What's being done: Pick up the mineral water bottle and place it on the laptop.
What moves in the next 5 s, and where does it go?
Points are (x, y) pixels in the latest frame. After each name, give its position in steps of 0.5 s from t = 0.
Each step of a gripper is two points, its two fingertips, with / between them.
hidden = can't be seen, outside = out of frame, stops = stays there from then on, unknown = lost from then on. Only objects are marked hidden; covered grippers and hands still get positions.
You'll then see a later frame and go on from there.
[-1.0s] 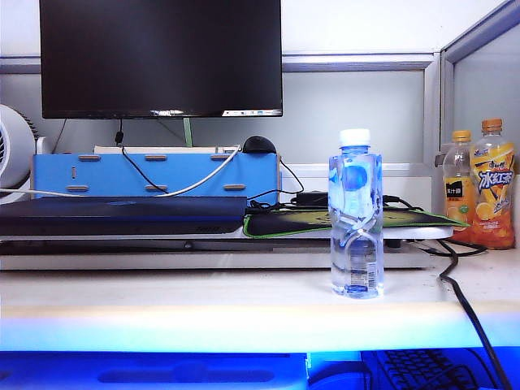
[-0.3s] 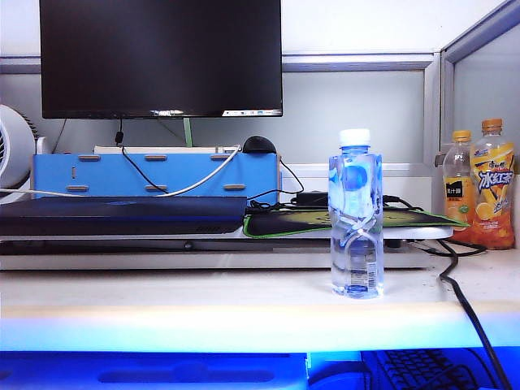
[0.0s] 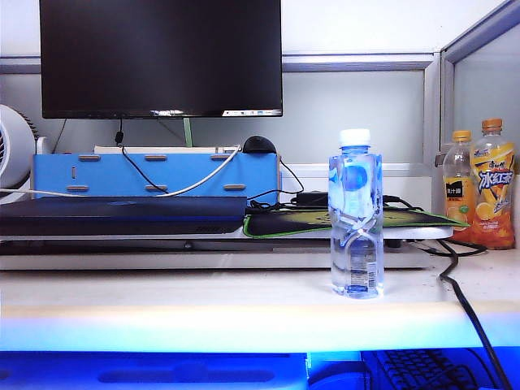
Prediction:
clear mineral water bottle: (356, 215) (356, 215) (356, 215) (356, 215) (356, 215) (356, 215) (356, 215) (355, 187) (322, 140) (222, 77) (191, 107)
robot's right gripper: outside outside (389, 45)/(390, 49) (351, 147)/(397, 172) (345, 157)/(395, 157) (330, 202)/(379, 198) (308, 198)/(355, 195) (310, 212)/(351, 209) (299, 89)/(318, 91) (193, 63)/(211, 69) (154, 97)/(174, 100)

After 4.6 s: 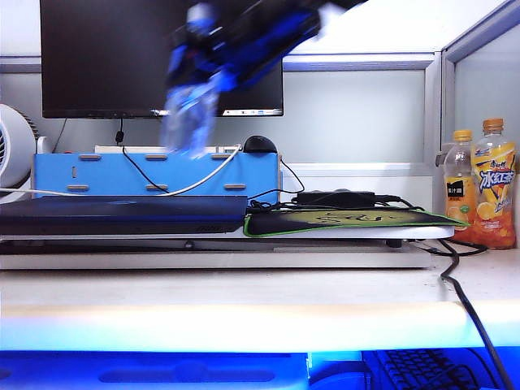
clear mineral water bottle: (193, 84) (191, 115) (188, 140) stops
robot's right gripper: (166, 74)/(185, 79) (158, 116)/(178, 118) (157, 134)/(179, 136) (143, 85)/(191, 91) outside outside outside outside outside outside outside

